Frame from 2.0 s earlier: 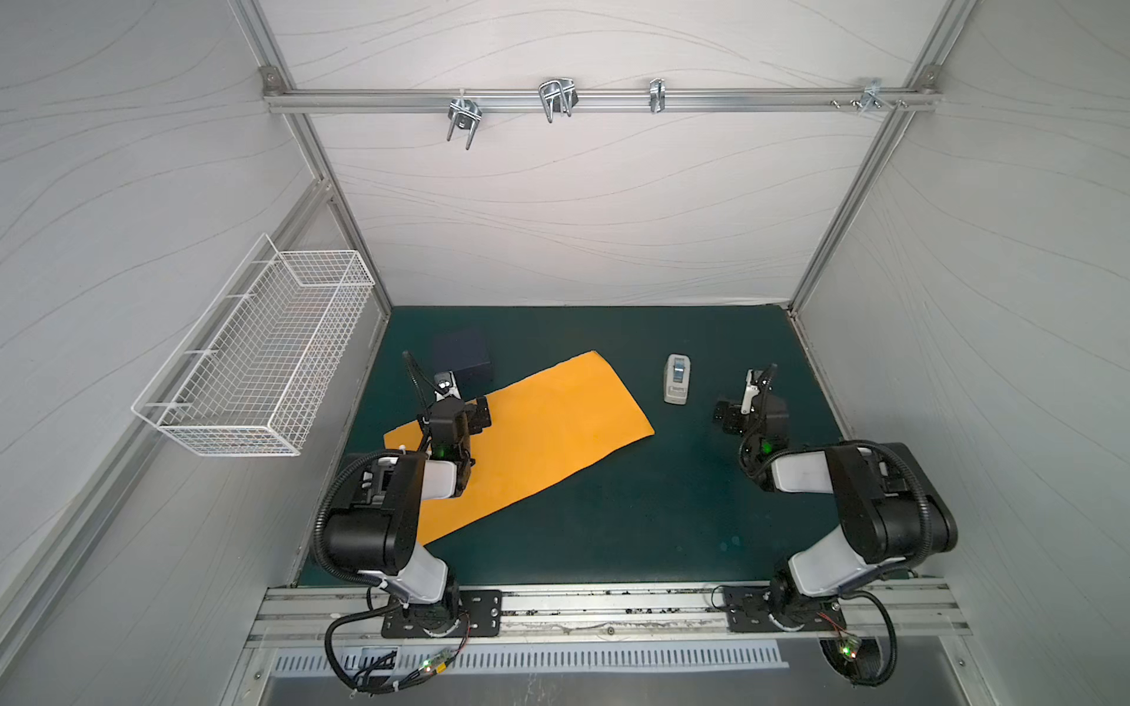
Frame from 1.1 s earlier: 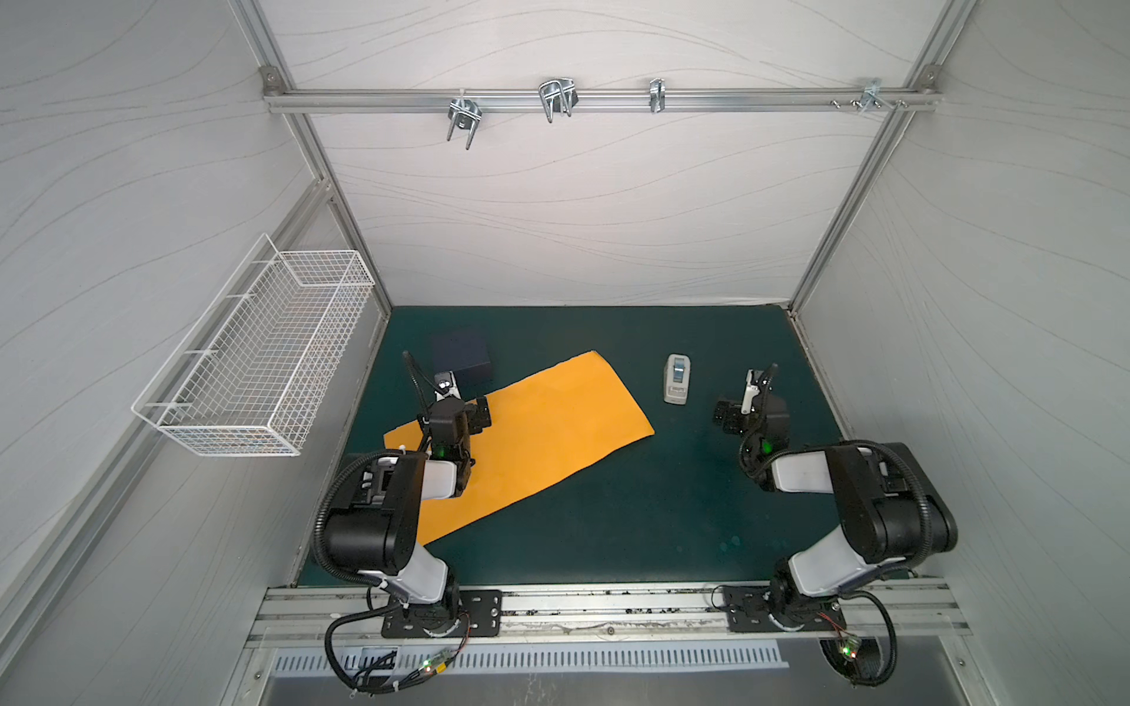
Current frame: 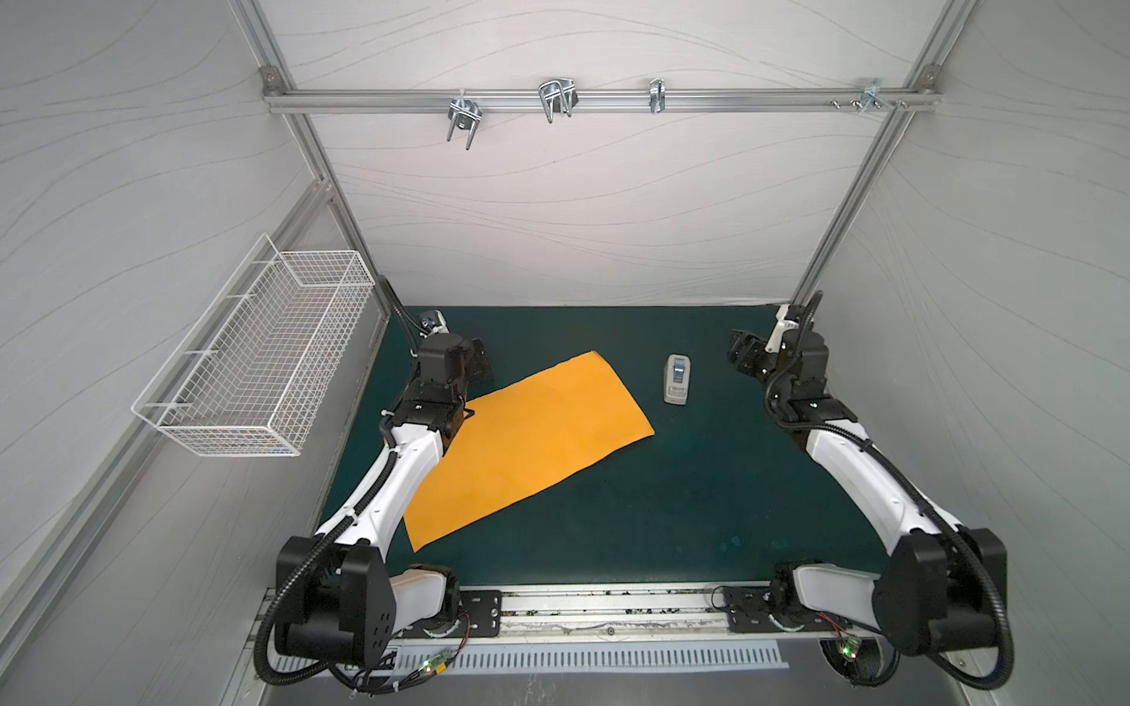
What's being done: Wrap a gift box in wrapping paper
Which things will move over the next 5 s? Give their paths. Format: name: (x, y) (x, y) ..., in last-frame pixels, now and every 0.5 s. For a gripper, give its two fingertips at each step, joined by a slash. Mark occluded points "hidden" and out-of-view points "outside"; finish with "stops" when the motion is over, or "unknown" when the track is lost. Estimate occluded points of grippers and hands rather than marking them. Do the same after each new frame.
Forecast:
dark blue gift box: (463, 360) (463, 360) (463, 360) (463, 360) (468, 358) (473, 357) (491, 353) (509, 361) (525, 369) stops
left gripper: (487, 365)/(470, 369) (491, 379)/(470, 411) (477, 364)/(454, 392) (468, 353)/(449, 383) (471, 345)/(455, 373) (473, 339)/(459, 364) (490, 334)/(476, 360) (507, 341)/(491, 366) (523, 348)/(505, 371) stops
right gripper: (729, 353)/(742, 367) (574, 358)/(591, 371) (531, 353)/(553, 367) (498, 350)/(514, 363) (492, 349)/(508, 362) (498, 346)/(512, 360) (511, 339)/(525, 355) (523, 345)/(536, 360) (534, 349)/(547, 363) (539, 339)/(553, 353) (532, 349)/(548, 363)

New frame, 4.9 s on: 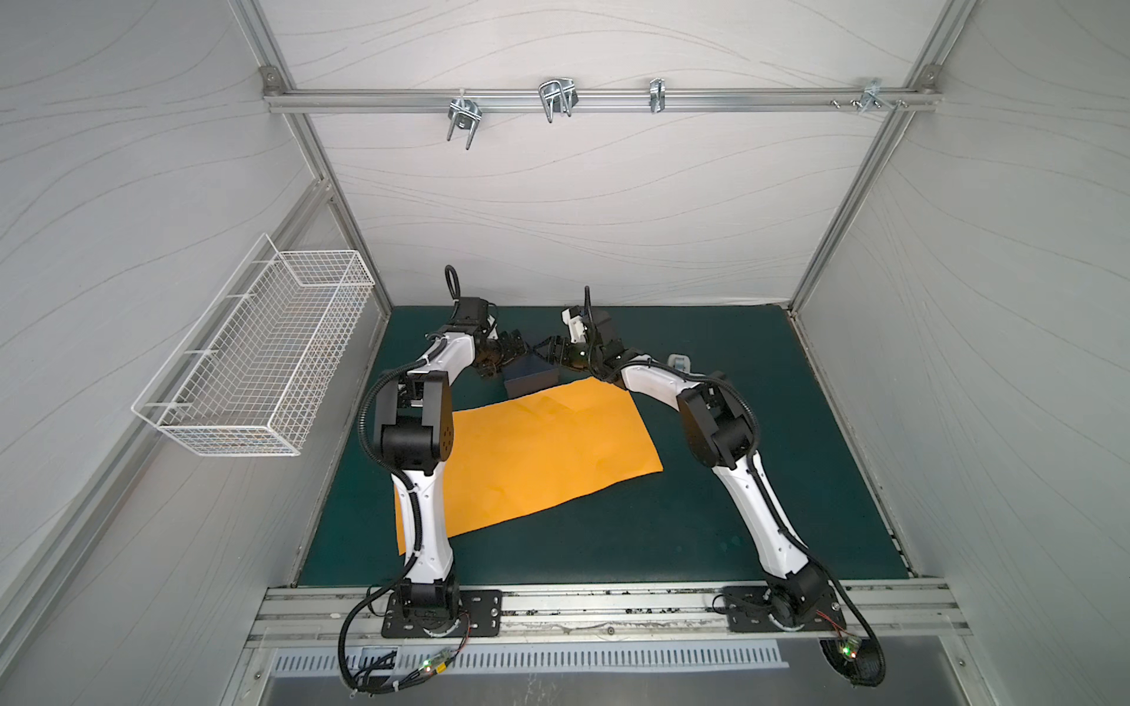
dark blue gift box: (530, 369) (530, 369) (530, 369) (528, 372) (528, 402) (526, 441) stops
left gripper: (526, 348)/(508, 372) (526, 348)/(508, 372) (525, 346)/(507, 371) (523, 351)/(505, 374) (524, 383)/(505, 408) (523, 420)/(503, 445) (524, 423)/(503, 446) stops
right gripper: (531, 348)/(547, 362) (537, 355)/(549, 367) (535, 351)/(549, 365) (533, 355)/(547, 367) (535, 388)/(551, 402) (533, 425)/(549, 439) (561, 419)/(579, 434) (620, 443)/(637, 457) (642, 471)/(659, 485) (625, 464)/(641, 481) (634, 442)/(649, 464)

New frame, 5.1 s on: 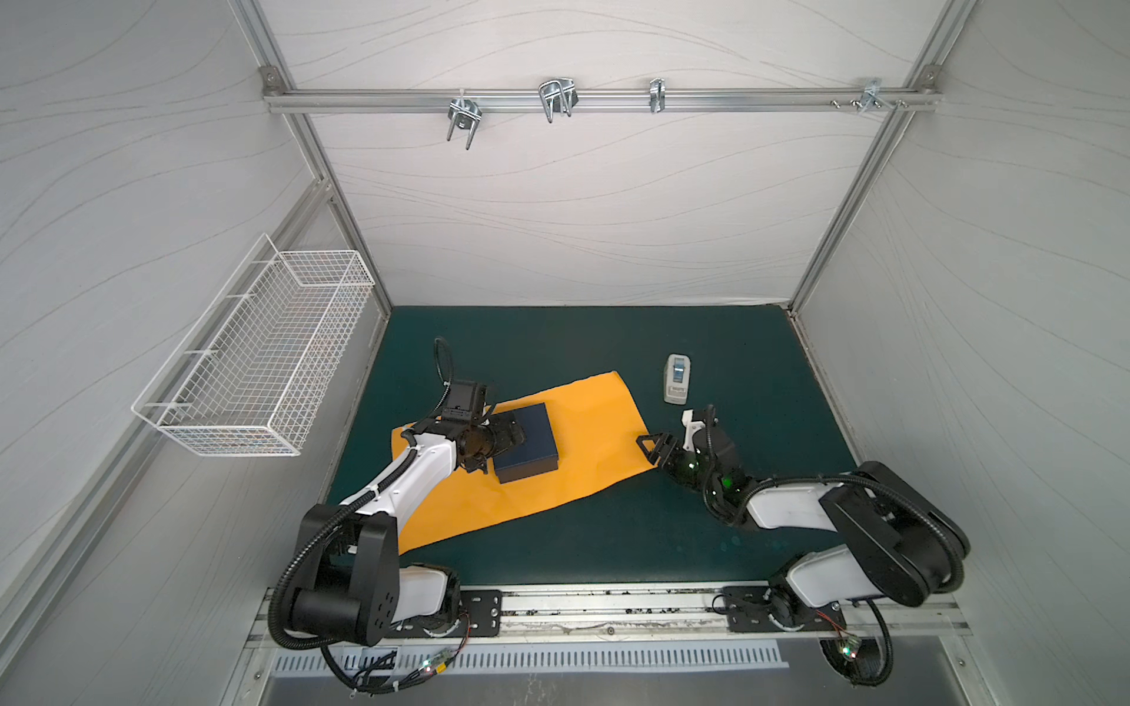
dark blue gift box: (524, 441) (524, 441) (532, 440) (540, 439) (547, 438) (590, 436) stops
orange wrapping paper: (523, 459) (523, 459) (525, 457) (527, 455) (530, 454) (559, 450) stops
left gripper: (523, 431)/(503, 452) (523, 431)/(503, 452) (528, 429)/(509, 450) (533, 428)/(515, 448) (539, 427)/(521, 447) (583, 424)/(565, 443) (595, 425)/(575, 442) (579, 424)/(565, 439) (577, 413)/(565, 434) (590, 408)/(574, 425) (588, 406)/(572, 424)
right gripper: (637, 438)/(652, 461) (634, 434)/(652, 454) (629, 431)/(643, 447) (624, 428)/(635, 439) (620, 425)/(627, 432) (641, 432)/(648, 439) (619, 441)/(626, 448) (606, 450)/(613, 455) (597, 450)/(604, 455) stops

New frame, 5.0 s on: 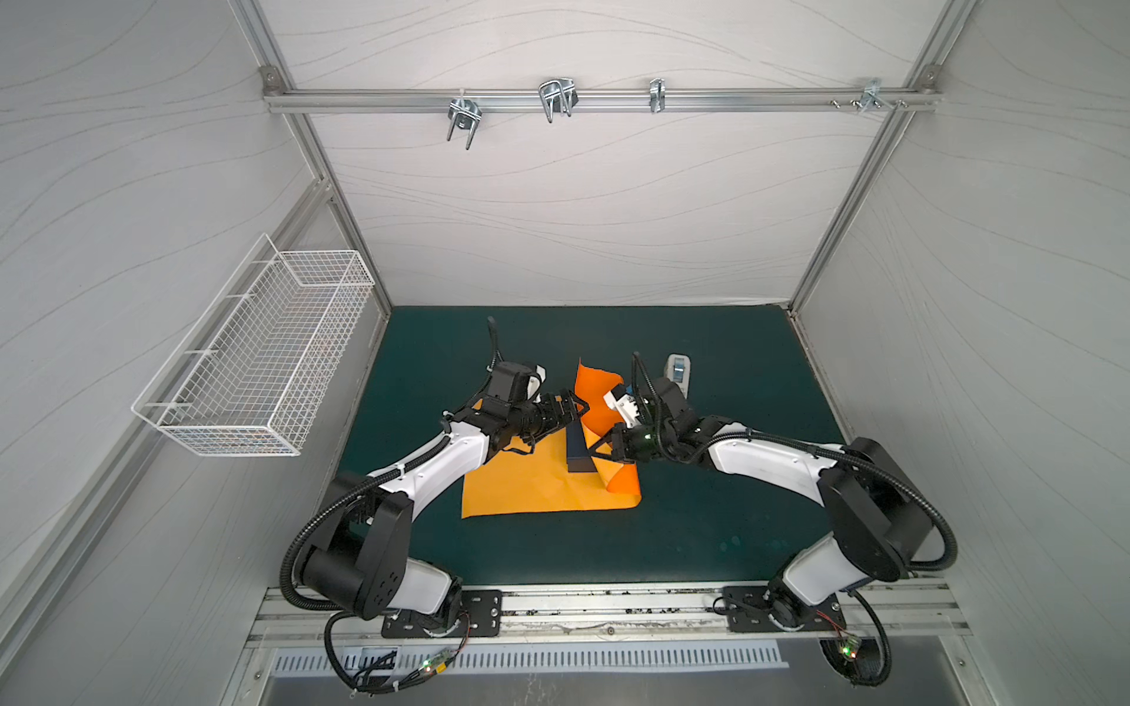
left gripper: (588, 406)/(572, 424) (586, 413)/(570, 429) (570, 415)/(558, 427) (564, 418)/(554, 428) (557, 421)/(550, 429) (556, 422)/(549, 429) (555, 422)/(548, 430) (534, 435)/(524, 448) (512, 455)/(500, 473) (514, 495)/(501, 513) (507, 486)/(498, 501)
right gripper: (588, 450)/(595, 455) (577, 455)/(584, 461) (567, 457)/(574, 461) (564, 454)/(571, 458) (560, 451)/(569, 456) (572, 427)/(577, 432) (572, 434)/(577, 440) stops

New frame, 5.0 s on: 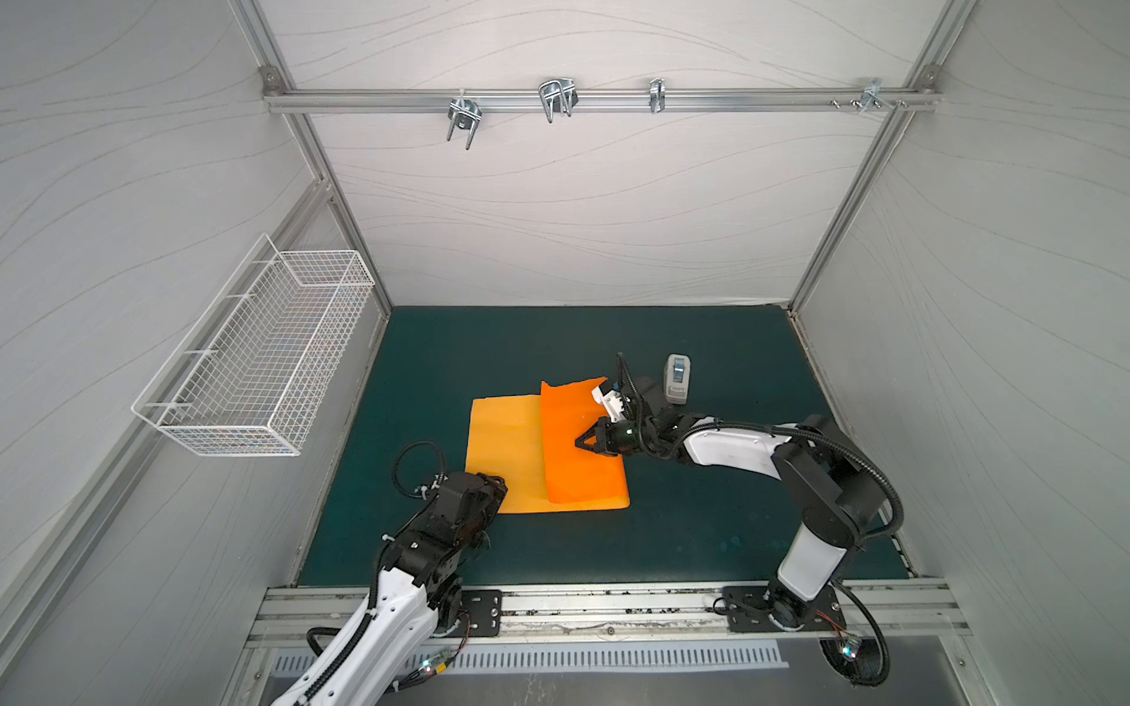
orange wrapping paper: (549, 450) (550, 448) (550, 447) (550, 447) (554, 447) (559, 444) (563, 441) (578, 441) stops
left gripper: (507, 485)/(498, 499) (501, 466)/(492, 480) (500, 440)/(490, 454) (501, 432)/(495, 440) (500, 438)/(496, 442) (515, 432)/(512, 436) (533, 425)/(530, 429) (561, 424)/(557, 427) (580, 423)/(575, 427) (588, 413)/(570, 429) (588, 419)/(569, 436)

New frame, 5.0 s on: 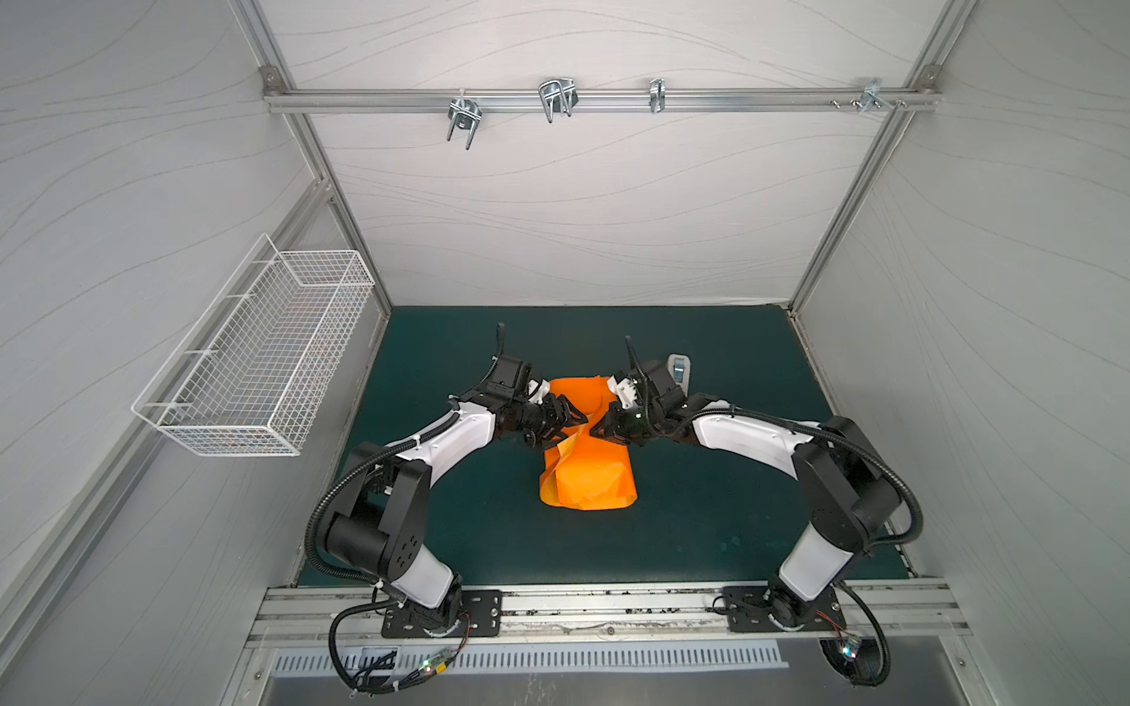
left gripper: (588, 418)/(569, 436) (586, 422)/(572, 437) (585, 425)/(575, 438) (592, 424)/(584, 433) (597, 430)/(588, 437) (604, 427)/(590, 441) (600, 432)/(591, 441) (599, 434)/(591, 441) (584, 456)/(576, 463) (570, 477)/(560, 485) (558, 494)/(547, 503)
right gripper: (590, 431)/(595, 436) (600, 425)/(605, 430) (610, 419)/(616, 424) (607, 422)/(612, 427) (606, 425)/(611, 431) (606, 425)/(611, 431) (604, 418)/(609, 424) (600, 411)/(606, 417) (600, 415)/(605, 420) stops

